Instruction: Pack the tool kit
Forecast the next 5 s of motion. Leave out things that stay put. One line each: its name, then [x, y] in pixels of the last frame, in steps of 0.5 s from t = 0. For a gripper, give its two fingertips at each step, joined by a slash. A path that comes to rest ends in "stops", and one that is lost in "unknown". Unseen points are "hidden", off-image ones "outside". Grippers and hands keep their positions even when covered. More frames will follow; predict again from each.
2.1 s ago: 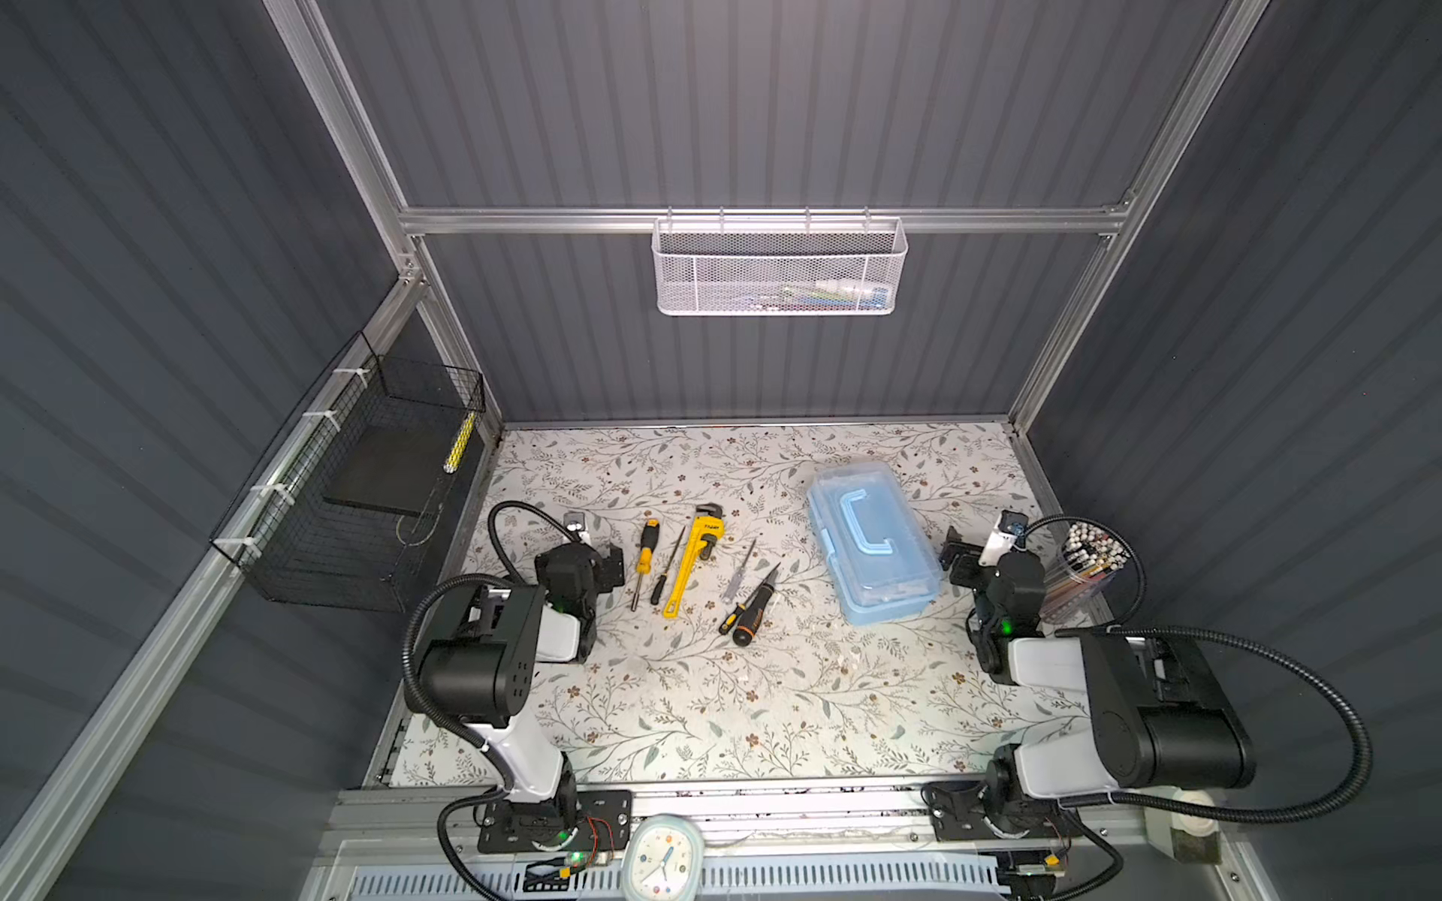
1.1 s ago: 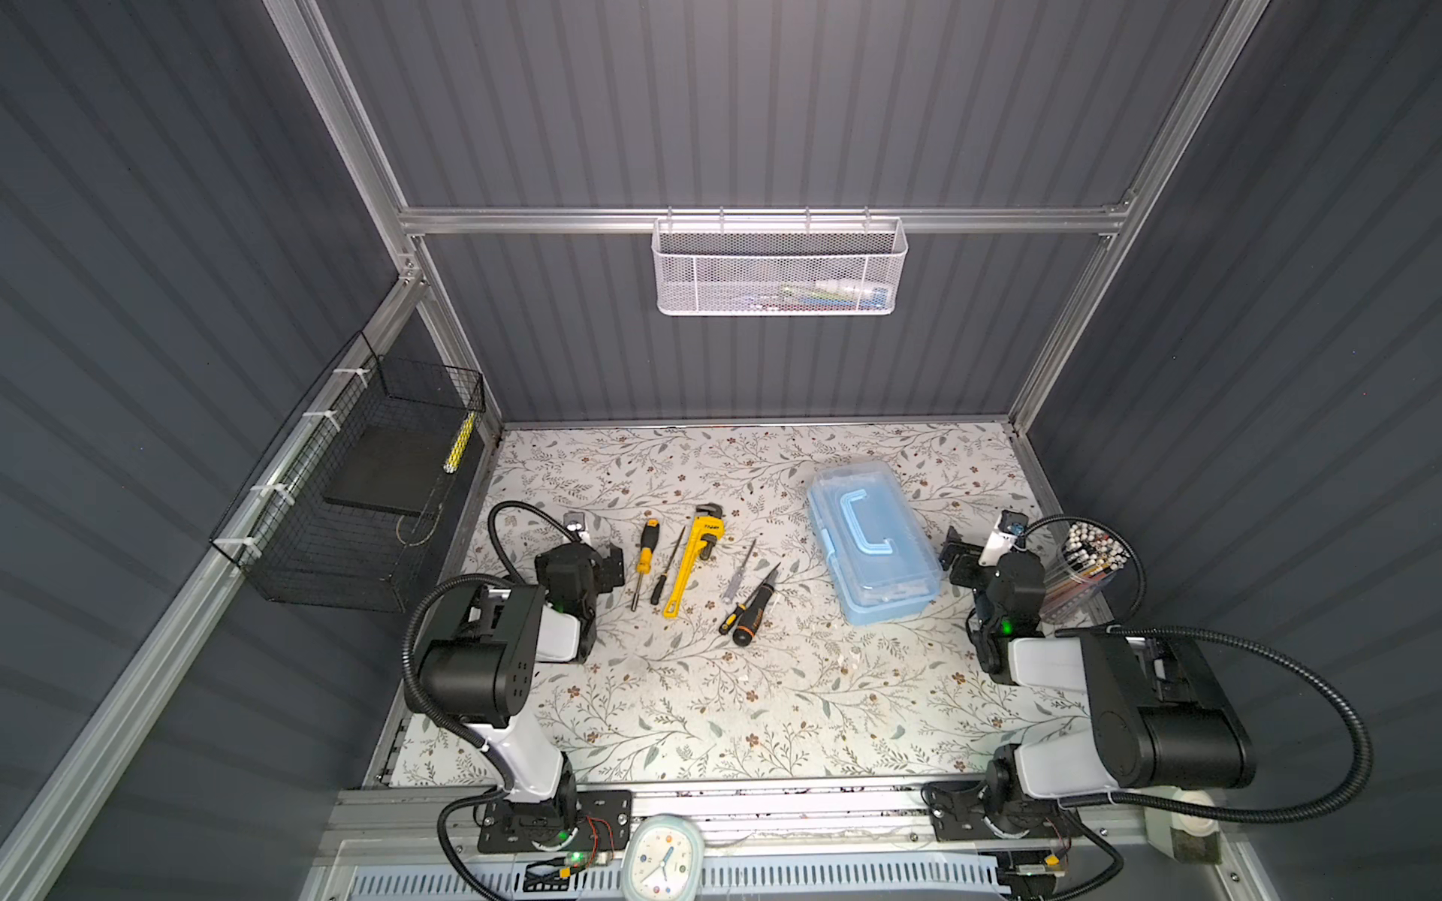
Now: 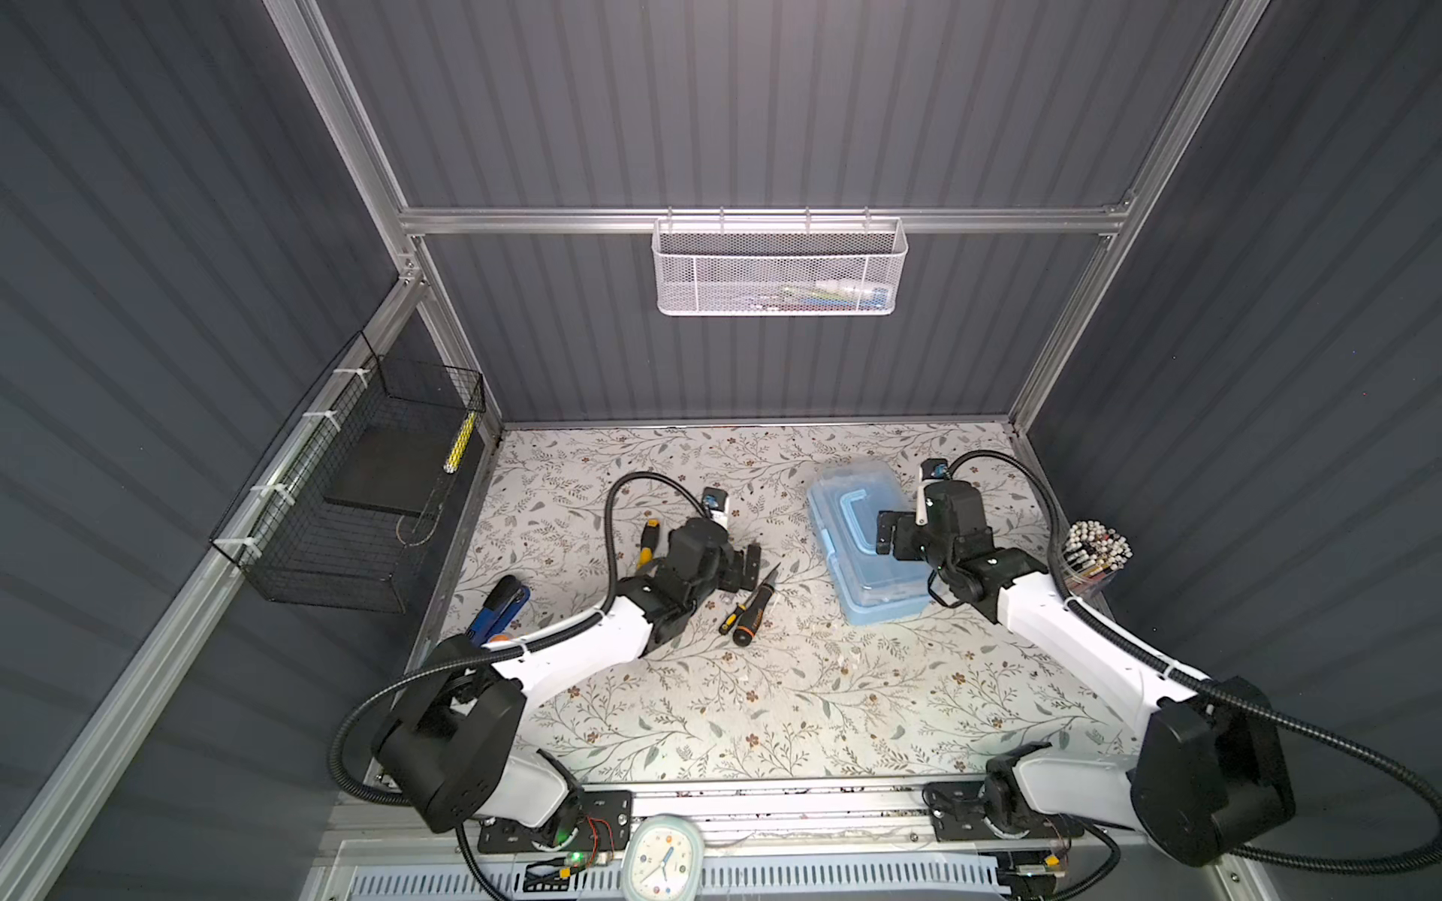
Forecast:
robot's left gripper: [699, 534]/[754, 545] [781, 552]/[829, 567] [791, 553]/[838, 571] [806, 552]/[849, 569] [810, 547]/[844, 552] [818, 553]/[844, 550] [818, 560]/[842, 553] [825, 548]/[850, 542] [839, 519]/[867, 515] [855, 503]/[884, 502] [867, 500]/[901, 502]
robot's right gripper: [881, 519]/[939, 519] [874, 529]/[930, 528] [875, 532]/[921, 533] [884, 543]/[932, 547] [878, 540]/[930, 546] [881, 540]/[926, 546] [878, 537]/[922, 542] [883, 534]/[922, 541] [889, 537]/[921, 551] [893, 539]/[913, 557] [899, 547]/[914, 568]

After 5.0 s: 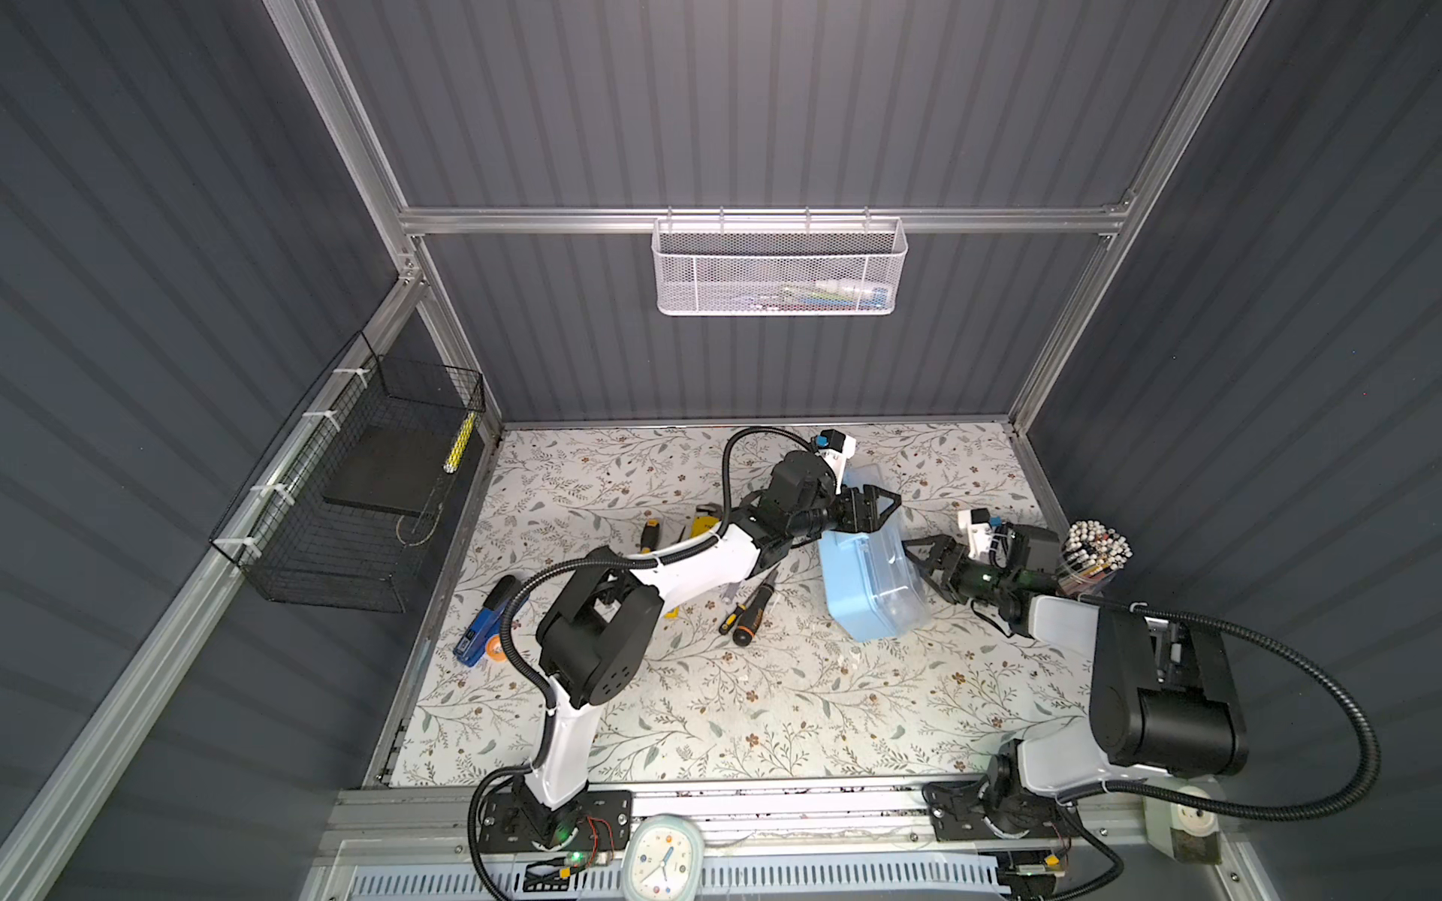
robot's left gripper: [867, 500]/[901, 502] [850, 504]/[889, 508] [838, 513]/[879, 516] [844, 512]/[877, 514] [854, 524]/[884, 526] [856, 528]/[887, 529] [859, 532]/[892, 532] [860, 531]/[896, 530] [866, 536]/[901, 530] [876, 535]/[905, 527] [880, 533]/[901, 525]
robot's right gripper: [899, 547]/[914, 568] [895, 573]/[914, 600] [904, 569]/[926, 596] [908, 564]/[930, 590] [908, 570]/[928, 596] [915, 573]/[931, 595] [914, 562]/[928, 585] [904, 557]/[916, 580] [898, 557]/[908, 577] stops

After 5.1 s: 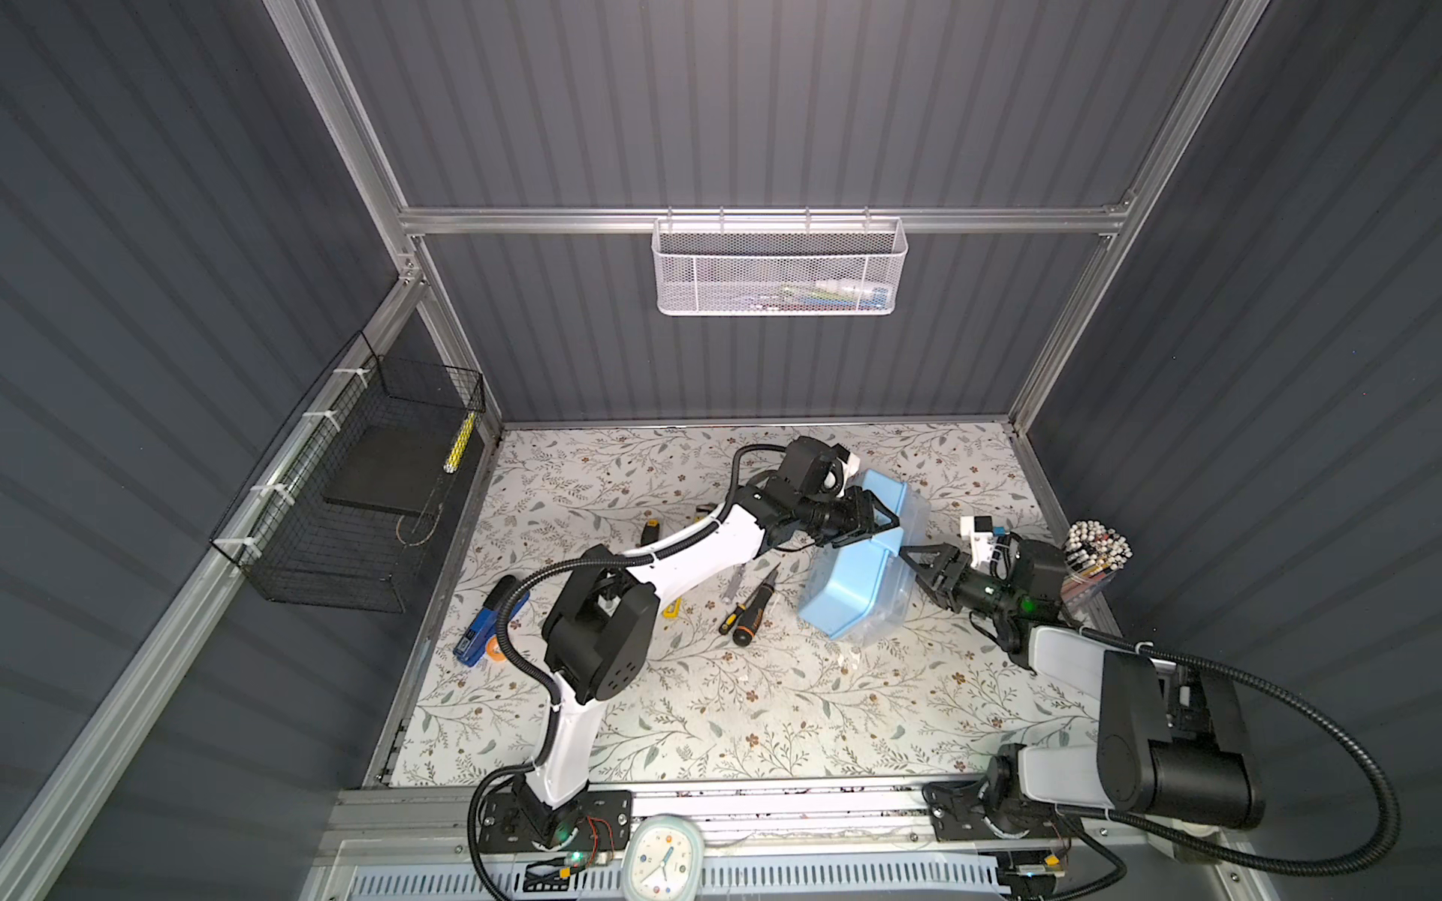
robot's left gripper: [880, 533]/[901, 525] [886, 535]/[908, 526] [867, 519]/[896, 510] [827, 520]/[861, 517] [823, 536]/[855, 533] [835, 536]/[858, 534] [832, 545]/[855, 544] stops
robot's right gripper: [899, 553]/[906, 569] [899, 553]/[909, 570] [899, 554]/[912, 574] [903, 557]/[916, 576] [905, 570]/[923, 589] [892, 578]/[910, 598] [891, 570]/[909, 589] [890, 570]/[907, 589] [888, 553]/[903, 570] [888, 550]/[902, 565] [891, 524]/[905, 539]

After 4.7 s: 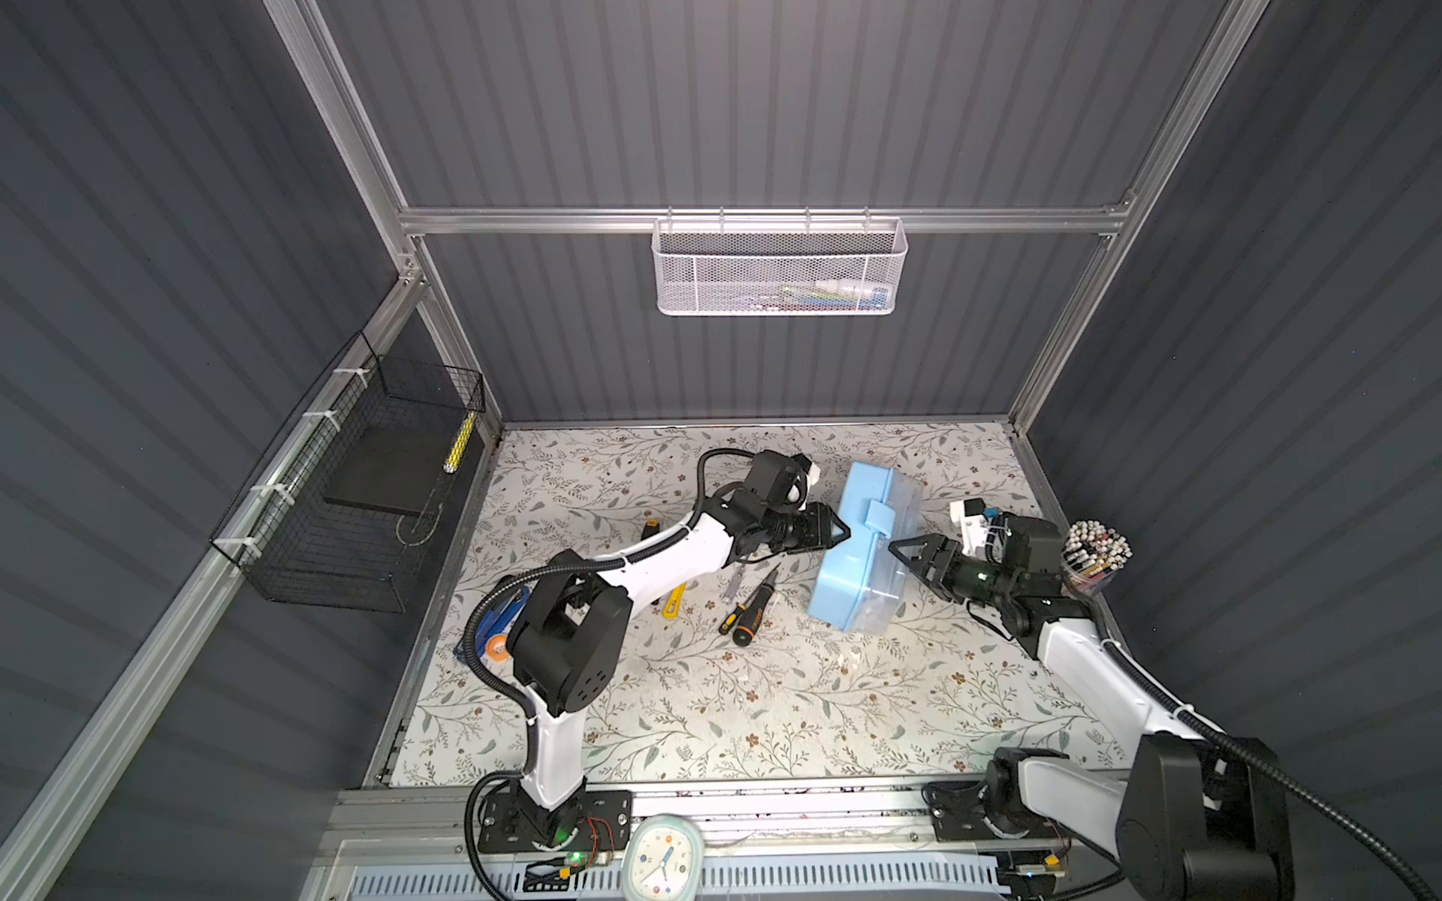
robot's left gripper: [831, 540]/[852, 537] [832, 560]/[853, 557] [815, 597]/[836, 593] [810, 577]/[832, 574] [817, 567]/[836, 566] [836, 565]/[856, 562] [826, 557]/[846, 553] [811, 562]/[829, 557] stops
robot's right gripper: [889, 546]/[904, 562] [887, 519]/[900, 533] [876, 529]/[891, 544] [895, 520]/[930, 535] [908, 538]/[946, 557] [904, 554]/[935, 573] [893, 534]/[929, 548] [838, 524]/[867, 531] [828, 533]/[858, 541] [820, 532]/[843, 543] [826, 521]/[840, 540]

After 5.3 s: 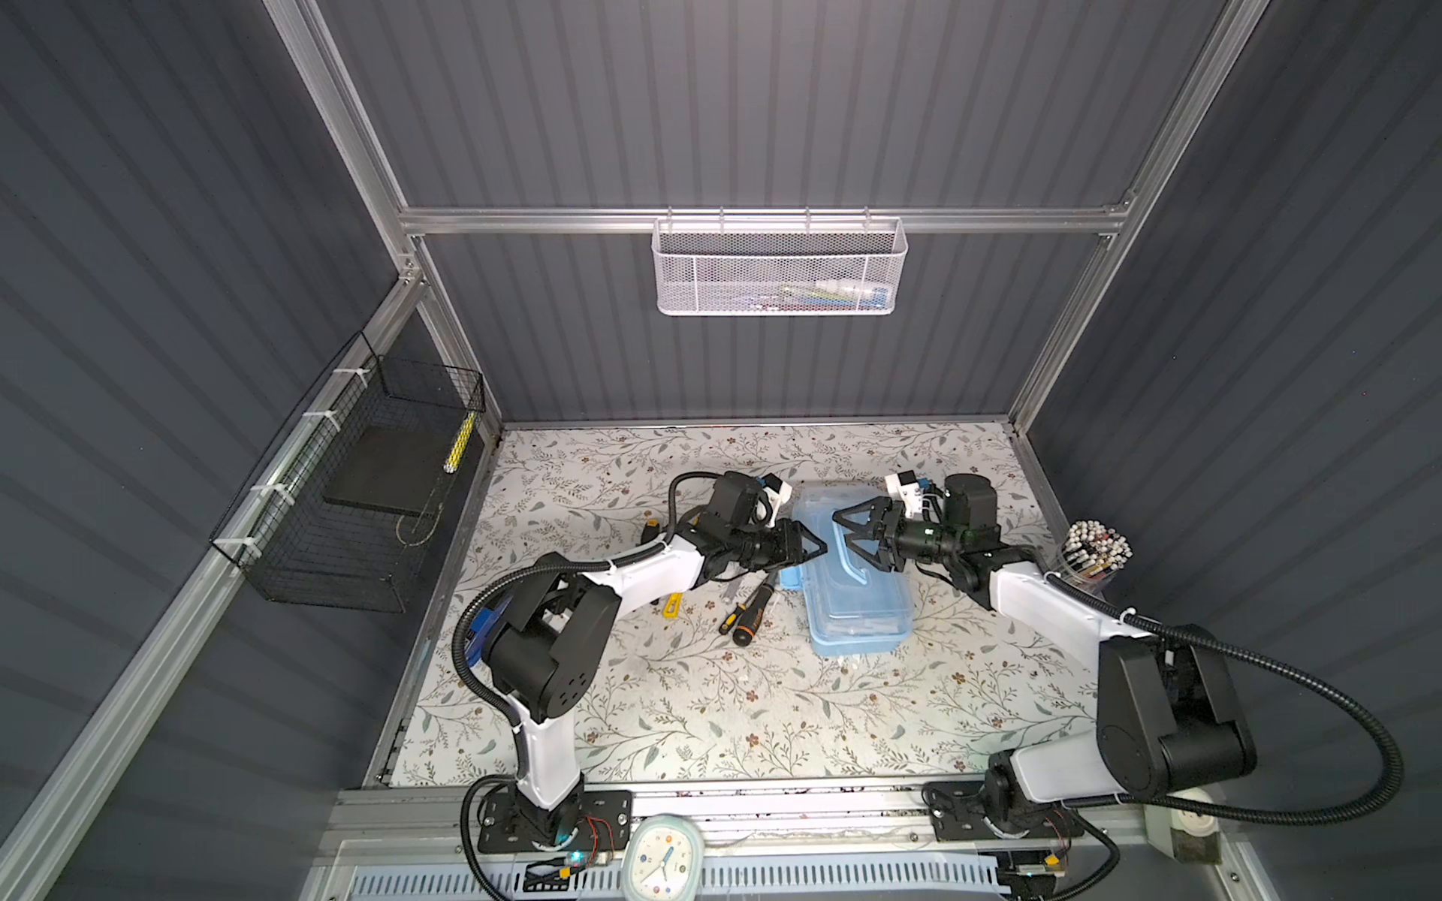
blue toolbox with clear lid: [852, 570] [849, 569] [845, 570] [845, 570] [845, 570] [845, 570] [844, 570] [835, 569] [819, 567] stops
robot's left gripper: [810, 556]/[828, 550] [813, 538]/[835, 532] [799, 529]/[832, 520] [771, 537]/[805, 525] [759, 545]/[792, 532] [773, 555]/[795, 545] [796, 553]/[814, 547] [792, 560]/[811, 554] [766, 544]/[796, 534] [750, 564]/[790, 546] [757, 557]/[783, 543]
robot's right gripper: [833, 516]/[841, 539] [853, 502]/[856, 525] [864, 510]/[864, 532] [845, 519]/[854, 542] [822, 520]/[837, 542] [814, 523]/[834, 545] [810, 522]/[828, 545] [808, 510]/[819, 535] [817, 510]/[816, 532] [831, 498]/[827, 519] [846, 498]/[840, 519]

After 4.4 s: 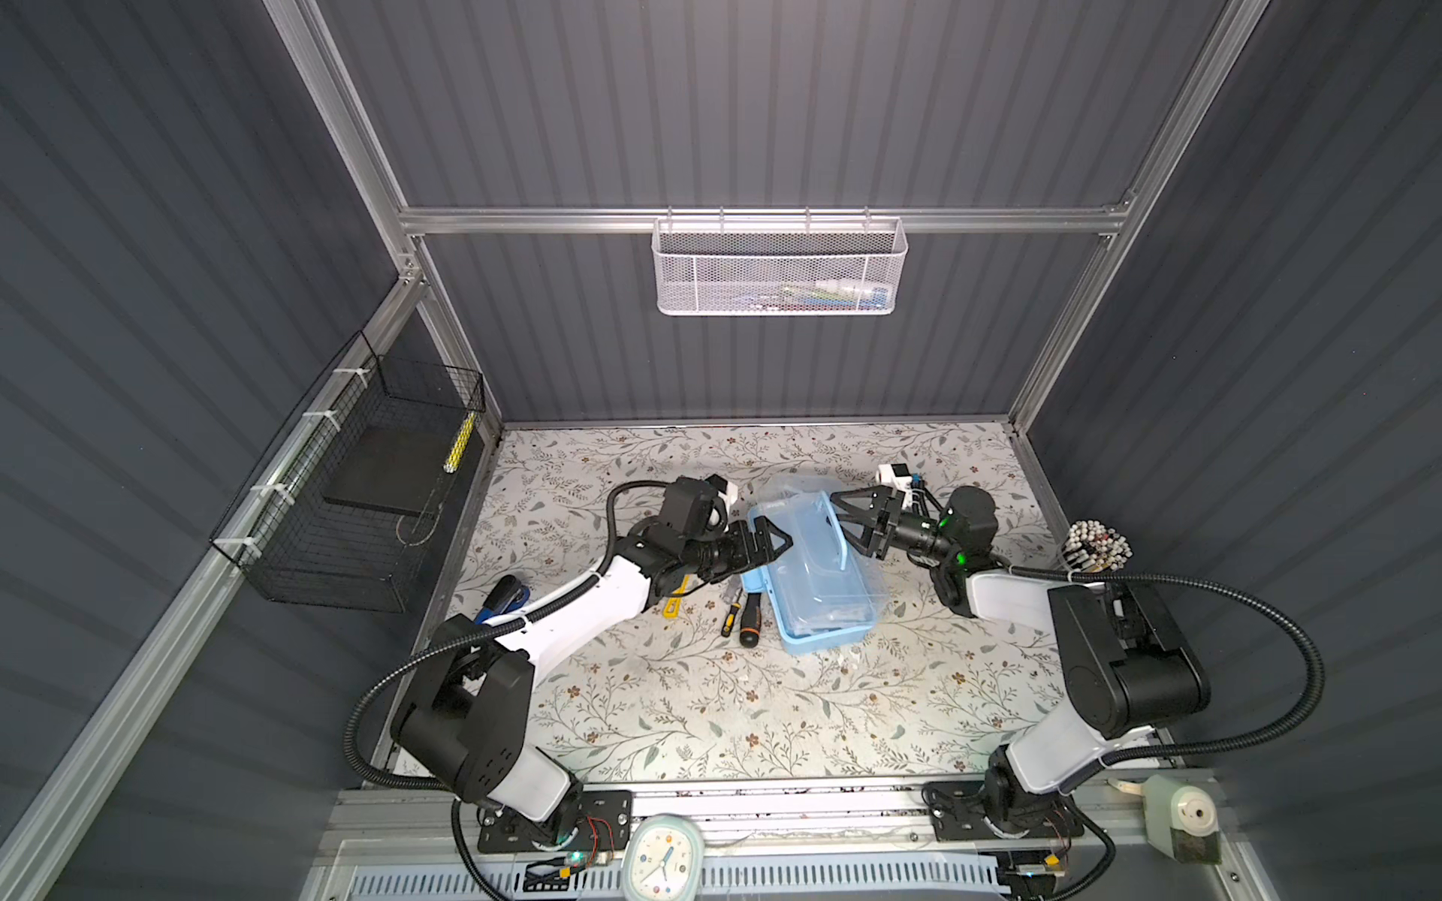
robot's left gripper: [752, 559]/[792, 543] [751, 558]/[781, 544] [778, 554]/[802, 540] [763, 549]/[790, 534] [746, 555]/[773, 537] [750, 556]/[777, 538] [752, 554]/[779, 536] [753, 550]/[780, 530] [749, 554]/[778, 532] [760, 551]/[788, 528] [785, 528]/[813, 508]
robot's right gripper: [830, 498]/[826, 519] [843, 498]/[838, 518] [853, 497]/[847, 517] [831, 504]/[831, 527] [803, 511]/[814, 537] [788, 513]/[802, 539] [784, 505]/[792, 529] [793, 502]/[794, 523] [802, 498]/[801, 519] [804, 498]/[803, 519] [827, 489]/[829, 516]

